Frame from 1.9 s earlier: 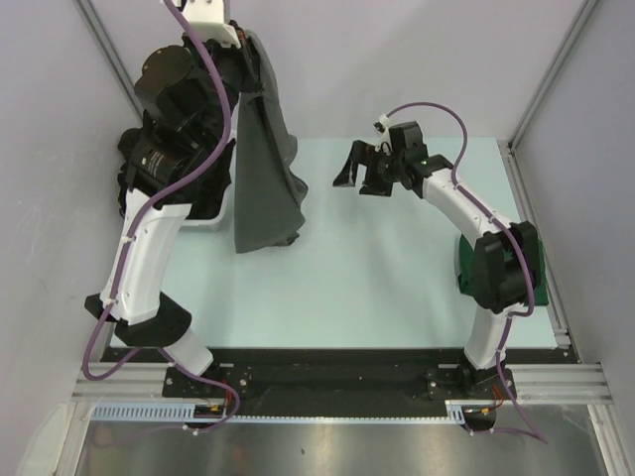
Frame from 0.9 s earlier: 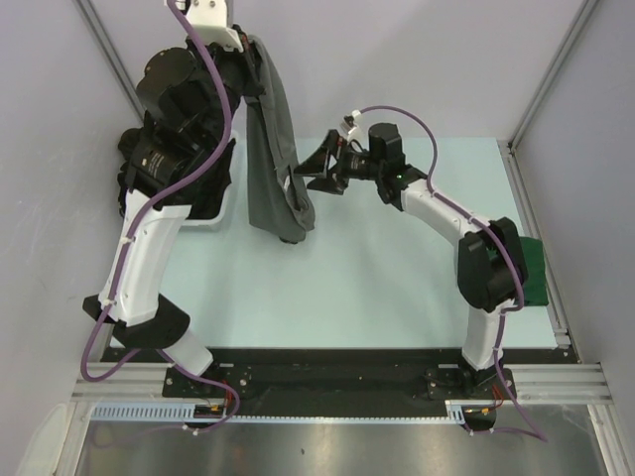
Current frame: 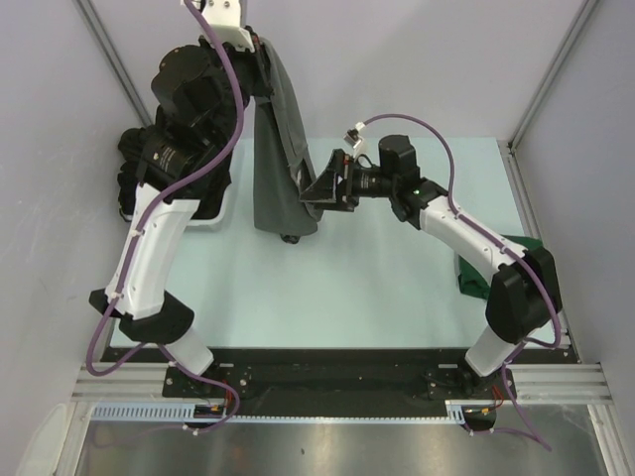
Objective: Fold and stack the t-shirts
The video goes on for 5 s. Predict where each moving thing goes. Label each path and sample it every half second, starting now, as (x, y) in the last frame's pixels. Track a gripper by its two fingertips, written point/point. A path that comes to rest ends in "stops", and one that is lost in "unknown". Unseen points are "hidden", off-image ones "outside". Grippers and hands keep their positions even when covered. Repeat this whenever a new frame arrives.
grey t-shirt: (283, 157) (282, 155) (283, 156) (280, 157) (283, 160) (283, 163) (318, 163) (361, 138) (362, 100) (346, 126) (325, 126)
robot's left gripper: (268, 42)/(268, 42) (268, 40)/(268, 40) (265, 41)/(265, 41) (262, 47)/(262, 47) (265, 57)/(265, 57) (260, 60)/(260, 60) (288, 84)/(288, 84) (293, 83)/(293, 83) (253, 37)/(253, 37) (256, 79)/(256, 79) (237, 69)/(237, 69)
robot's right gripper: (300, 198)/(314, 206) (303, 205)/(319, 210) (301, 206)/(323, 208) (306, 196)/(324, 195) (307, 191)/(322, 191) (309, 181)/(309, 181) (376, 150)/(376, 150) (452, 55)/(452, 55) (450, 68)/(450, 68) (451, 91)/(451, 91) (407, 98)/(407, 98)

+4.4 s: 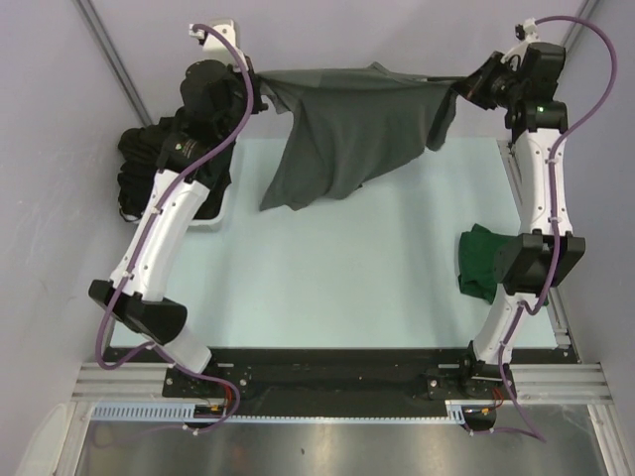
grey t-shirt: (350, 126) (330, 126) (344, 113) (356, 83) (355, 125) (355, 190) (350, 249) (348, 278) stops
robot's left gripper: (256, 76)/(256, 76) (251, 68)/(251, 68) (233, 40)/(233, 40) outside (219, 84)/(219, 84) (236, 147)/(236, 147) (245, 241)/(245, 241) (245, 255)/(263, 252) (262, 220)/(278, 218) (265, 198)/(269, 197) (263, 202)/(265, 202)
robot's right gripper: (455, 87)/(455, 87) (414, 91)/(414, 91) (444, 56)/(444, 56) (478, 7)/(478, 7) (462, 87)/(462, 87) (460, 166)/(460, 166) (443, 271)/(443, 271) (441, 259)/(462, 275) (409, 219)/(430, 229) (377, 227)/(377, 227) (362, 235)/(362, 235)

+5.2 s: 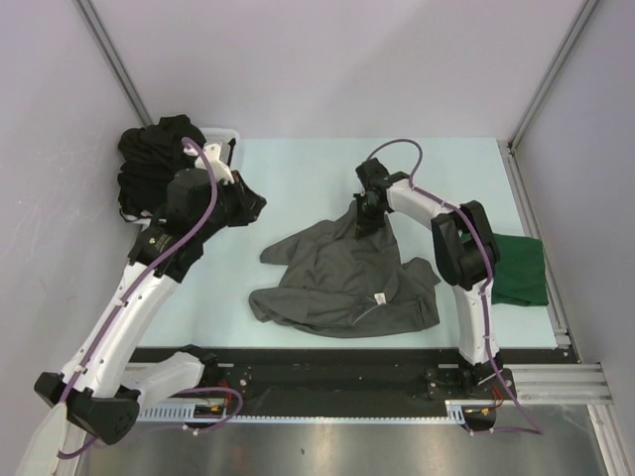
grey t-shirt: (347, 282) (344, 276) (339, 269) stops
robot's left gripper: (261, 200)/(264, 199) (260, 200)/(263, 200) (260, 202)/(263, 202) (268, 198)/(271, 198) (270, 193)/(273, 193) (267, 193)/(270, 193) (264, 194)/(267, 193) (273, 213)/(274, 213) (297, 229)/(297, 229) (309, 235)/(309, 235) (300, 245)/(300, 245)
robot's right gripper: (358, 236)/(358, 236) (350, 215)/(350, 215) (320, 193)/(320, 193) (271, 221)/(271, 221) (306, 189)/(306, 189) (300, 228)/(300, 228) (304, 230)/(304, 230) (334, 214)/(334, 214) (374, 185)/(374, 185) (384, 190)/(384, 190) (385, 194)/(385, 194)

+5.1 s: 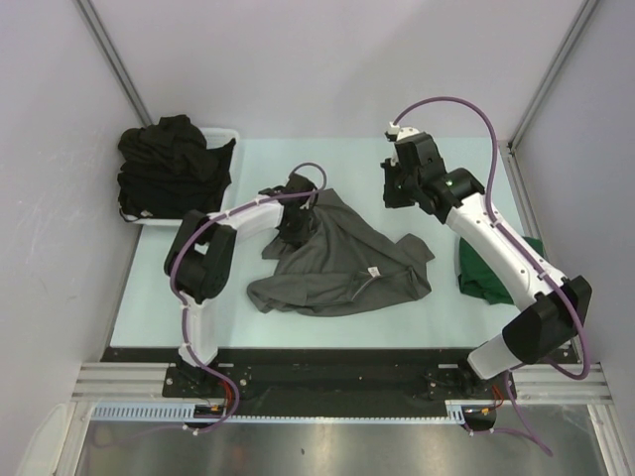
grey t-shirt: (336, 265) (331, 263) (329, 262) (329, 262) (329, 262) (329, 262) (333, 259) (344, 249) (356, 240) (360, 233) (360, 230)
robot's left gripper: (299, 245)/(299, 245) (268, 261)/(268, 261) (254, 263)/(254, 263) (273, 211)/(273, 211) (292, 221)/(292, 221) (295, 212)/(295, 212) (292, 212)/(292, 212) (290, 211)/(290, 211) (287, 209)/(287, 209) (283, 209)/(283, 209) (288, 210)/(288, 210)
robot's right gripper: (386, 197)/(386, 197) (383, 221)/(383, 221) (378, 253)/(378, 253) (371, 276)/(371, 276) (385, 289)/(385, 289) (389, 289)/(389, 289) (390, 282)/(390, 282) (422, 253)/(422, 253) (434, 215)/(434, 215) (423, 189)/(423, 189) (416, 177)/(437, 179)

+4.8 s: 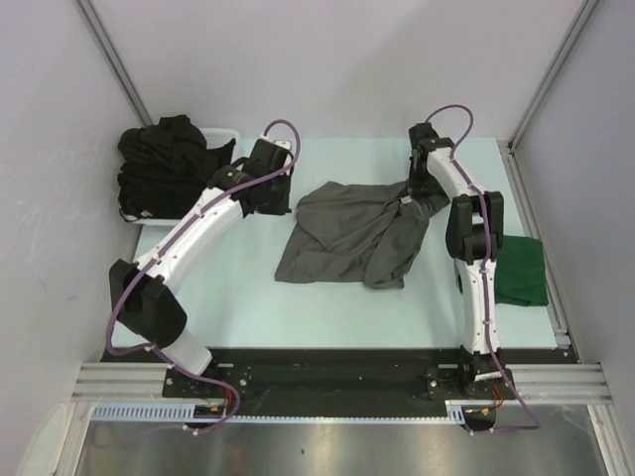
robot's left gripper: (284, 210)/(284, 210) (289, 212)/(294, 212) (284, 206)/(307, 208) (279, 209)/(310, 208) (270, 217)/(298, 211) (270, 217)/(298, 211) (272, 218)/(300, 213) (275, 218)/(301, 214) stops
robot's right gripper: (417, 196)/(425, 196) (411, 158)/(446, 163) (397, 205)/(437, 201) (388, 269)/(422, 263) (369, 284)/(401, 276) (355, 298)/(384, 282) (350, 285)/(377, 265) (355, 288)/(380, 268) (361, 283)/(375, 271) (360, 281)/(373, 270) (366, 278)/(366, 278)

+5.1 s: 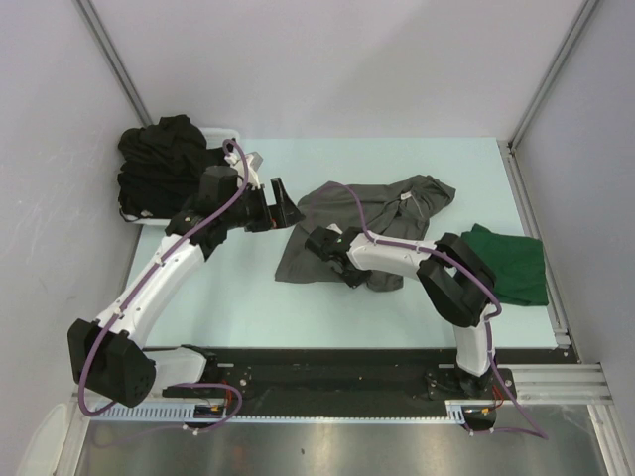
robot's left gripper: (278, 220)/(304, 216) (275, 243)/(302, 237) (279, 264)/(307, 260) (274, 278)/(304, 274) (281, 280)/(310, 277) (274, 281)/(304, 278) (273, 277)/(302, 275) (271, 279)/(298, 276) (271, 280)/(297, 278) (275, 279)/(295, 277) (283, 279)/(288, 279)
robot's right gripper: (366, 278)/(366, 278) (394, 261)/(394, 261) (422, 243)/(422, 243) (440, 234)/(440, 234) (450, 232)/(450, 232) (451, 234)/(451, 234) stops

